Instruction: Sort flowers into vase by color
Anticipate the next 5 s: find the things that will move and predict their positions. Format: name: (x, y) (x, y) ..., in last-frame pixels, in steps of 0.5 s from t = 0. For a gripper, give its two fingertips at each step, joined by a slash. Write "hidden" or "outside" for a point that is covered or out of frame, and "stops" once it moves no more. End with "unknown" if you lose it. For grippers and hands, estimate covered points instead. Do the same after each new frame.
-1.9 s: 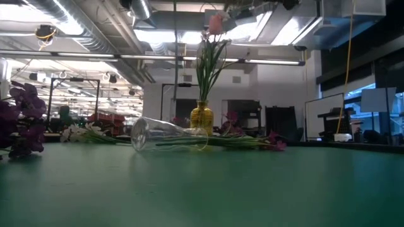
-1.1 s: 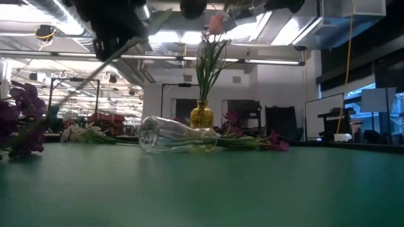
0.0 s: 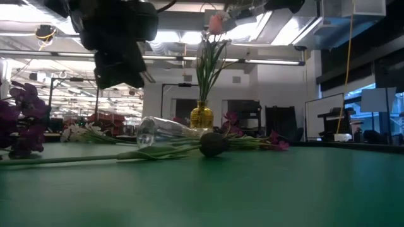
robot's left gripper: (140, 85)/(141, 71) (185, 82)/(190, 74) (194, 108)/(202, 106) (194, 109)/(202, 106) (197, 107)/(206, 102) (193, 110)/(202, 107) (193, 132)/(202, 131) (190, 135)/(199, 133) (188, 138)/(198, 135) (183, 153)/(192, 153) (184, 151)/(191, 150)
robot's right gripper: outside/(267, 9) outside/(267, 9) outside/(267, 9) outside/(266, 10) (286, 15)/(280, 30) (286, 60)/(281, 69) (283, 65)/(279, 73) stops

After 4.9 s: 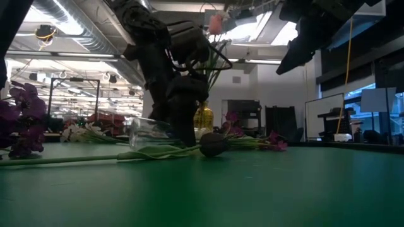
clear glass vase: (169, 136) (168, 136) (170, 135) (177, 128) (184, 117) (191, 99) (197, 80) (194, 53) (190, 24) (187, 5) hidden
bunch of magenta flowers: (233, 141) (233, 141) (235, 141) (244, 137) (252, 128) (260, 108) (266, 82) (265, 52) (261, 21) hidden hidden
robot's left gripper: (184, 151)/(191, 150) (184, 150)/(191, 151) (188, 147)/(195, 148) (195, 142)/(203, 143) (204, 118)/(212, 118) (208, 107)/(217, 106) (216, 85)/(226, 83) (225, 53)/(236, 50) outside outside outside
robot's right gripper: (283, 65)/(279, 73) (283, 92)/(285, 92) (269, 110)/(276, 114) (267, 104)/(273, 111) (266, 102)/(271, 109) (265, 83)/(266, 93) (290, 7)/(286, 23) outside/(303, 5) outside outside outside

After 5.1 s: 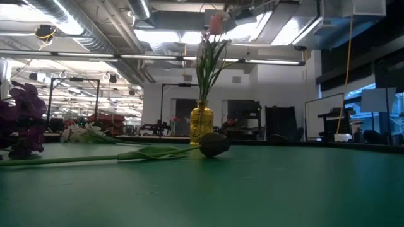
clear glass vase: hidden hidden hidden hidden hidden (195, 2) (196, 1) (197, 1) (198, 4) (204, 13) (215, 46)
bunch of magenta flowers: hidden hidden hidden hidden hidden hidden hidden hidden hidden (203, 3) (216, 11)
robot's left gripper: outside outside outside outside outside outside outside outside outside outside (203, 9)/outside
robot's right gripper: outside outside outside outside outside outside outside outside outside outside (215, 3)/(208, 15)

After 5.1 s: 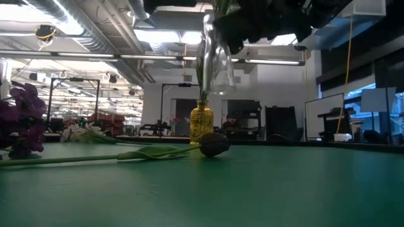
clear glass vase: (218, 55) (229, 76) (237, 94) (242, 106) (244, 116) (241, 113) (237, 111) (237, 115) (240, 115) stops
bunch of magenta flowers: (220, 13) (226, 25) (237, 42) (244, 53) (244, 61) (243, 58) (240, 56) (240, 58) (243, 60) stops
robot's left gripper: (197, 4)/outside outside (177, 10)/outside (176, 39)/(178, 22) (176, 40)/(178, 23) (177, 42)/(179, 25) (179, 50)/(183, 36) (179, 51)/(183, 38) (178, 54)/(181, 40) stops
robot's right gripper: (216, 22)/(209, 32) (224, 45)/(217, 55) (232, 66)/(227, 74) (239, 75)/(234, 81) (237, 90)/(232, 96) (237, 85)/(231, 92) (229, 75)/(224, 81) (230, 87)/(226, 91) (236, 99)/(230, 104) (238, 103)/(231, 109) (244, 112)/(236, 119)

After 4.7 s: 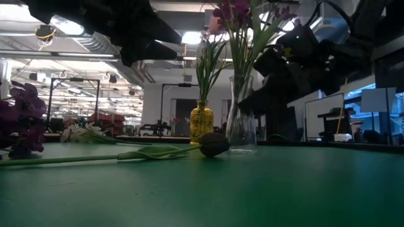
dark purple tulip: (126, 155) (126, 155) (126, 155) (126, 155) (126, 155) (126, 155) (127, 155) (132, 154) (161, 86) (182, 37) (206, 6)
robot's left gripper: (177, 55)/(180, 42) (177, 55)/(180, 41) (165, 76)/(167, 61) (152, 115)/(154, 100) (145, 135)/(148, 123) (119, 159)/(125, 158) (121, 159)/(128, 159) (129, 158)/(131, 158) (179, 101)/(179, 101) outside outside
robot's right gripper: (240, 106)/(233, 113) (248, 108)/(240, 116) (265, 112)/(256, 119) (287, 114)/(279, 118) (310, 117)/(307, 119) (309, 109)/(307, 113) (301, 90)/(305, 93) (299, 49)/(305, 57) (304, 42)/(308, 51) stops

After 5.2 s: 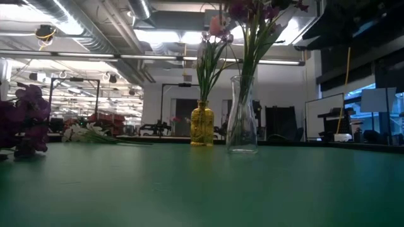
dark purple tulip: (221, 9) (232, 12) (237, 16) (237, 22) (229, 34) (232, 45) (235, 56) (235, 64) (235, 66) (236, 66) (239, 67)
robot's left gripper: outside outside outside outside outside (231, 24)/(231, 24) (236, 47)/(236, 47) (236, 60)/(236, 60) (235, 59)/(235, 59) (235, 59)/(235, 59) (231, 63)/(237, 59)
robot's right gripper: (303, 38)/(306, 49) (302, 35)/(304, 46) (302, 35)/(304, 46) (302, 35)/(304, 46) (302, 35)/(304, 46) (298, 40)/(301, 50) (295, 41)/(299, 51) (294, 37)/(297, 48) stops

